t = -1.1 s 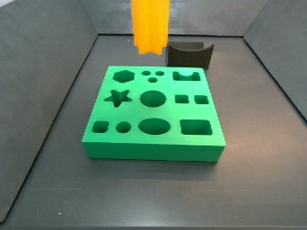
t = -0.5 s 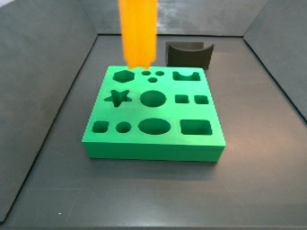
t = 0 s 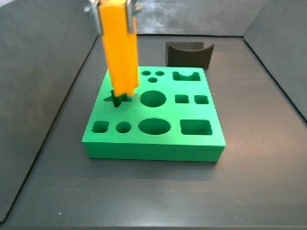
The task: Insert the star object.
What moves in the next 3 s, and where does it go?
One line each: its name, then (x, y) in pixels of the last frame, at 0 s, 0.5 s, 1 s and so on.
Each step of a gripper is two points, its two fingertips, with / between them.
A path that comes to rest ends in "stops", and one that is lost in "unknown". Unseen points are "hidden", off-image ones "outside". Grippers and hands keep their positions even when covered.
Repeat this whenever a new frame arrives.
orange star peg: (121, 47) (110, 60) (112, 60) (113, 60) (115, 60) (112, 61) (111, 77)
robot gripper: (101, 35)/(131, 33) (90, 49)/(119, 47) (94, 49)/(122, 46) (98, 50)/(126, 44) (102, 50)/(129, 43) (99, 52)/(126, 44) (100, 69)/(124, 60)

